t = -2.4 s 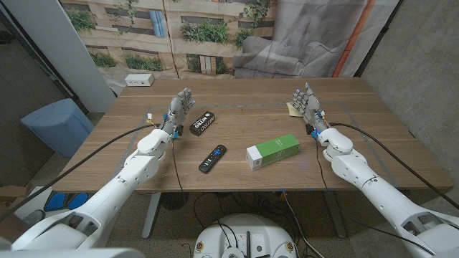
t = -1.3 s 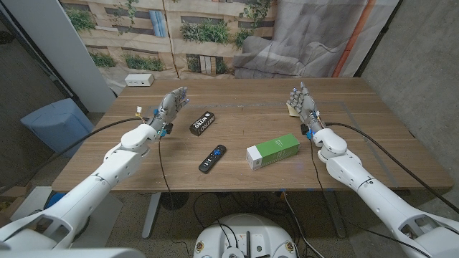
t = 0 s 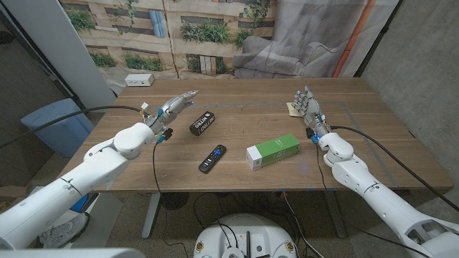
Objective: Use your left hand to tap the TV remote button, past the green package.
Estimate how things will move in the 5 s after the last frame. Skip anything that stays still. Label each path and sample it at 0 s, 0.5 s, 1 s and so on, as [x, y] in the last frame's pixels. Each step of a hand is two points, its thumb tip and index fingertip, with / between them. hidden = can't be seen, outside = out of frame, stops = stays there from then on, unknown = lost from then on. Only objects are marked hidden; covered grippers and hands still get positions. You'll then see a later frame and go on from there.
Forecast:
left robot hand: [197, 92]/[194, 92] [200, 98]/[196, 96] [201, 106]/[202, 103] [207, 116]/[208, 111] [214, 125]/[213, 119] [220, 133]/[218, 126] [225, 139]/[221, 132] [228, 142]/[223, 135] [229, 146]/[224, 138] [229, 149]/[222, 141] [229, 151]/[221, 143]
right robot hand: [306, 86]/[298, 92] [307, 87]/[299, 92] [308, 88]/[300, 93] [309, 89]/[301, 95] [310, 91]/[302, 96] [311, 92]/[303, 98] [314, 93]/[305, 98] [315, 94]/[307, 98] stops

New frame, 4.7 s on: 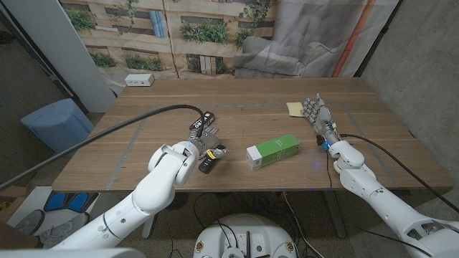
left robot hand: [229, 150]/[221, 142] [229, 152]/[221, 144] [230, 153]/[223, 145] [230, 154]/[224, 147] [230, 155]/[223, 147] [229, 154]/[222, 145] [228, 154]/[222, 145] [227, 155]/[221, 145] [225, 153]/[220, 145] [224, 150]/[218, 142] [223, 143]/[217, 135]

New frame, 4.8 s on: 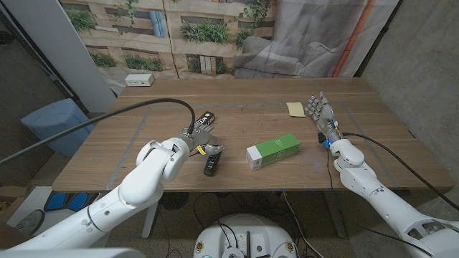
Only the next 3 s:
left robot hand: [224, 147]/[217, 140] [222, 137]/[216, 128] [219, 125]/[214, 116] [216, 111]/[211, 105] [212, 97]/[207, 93] [206, 91]/[201, 90] [199, 87]/[194, 89]
right robot hand: [321, 92]/[313, 96] [320, 89]/[313, 94] [319, 86]/[312, 92] [316, 84]/[309, 89] [313, 81]/[306, 87] stops

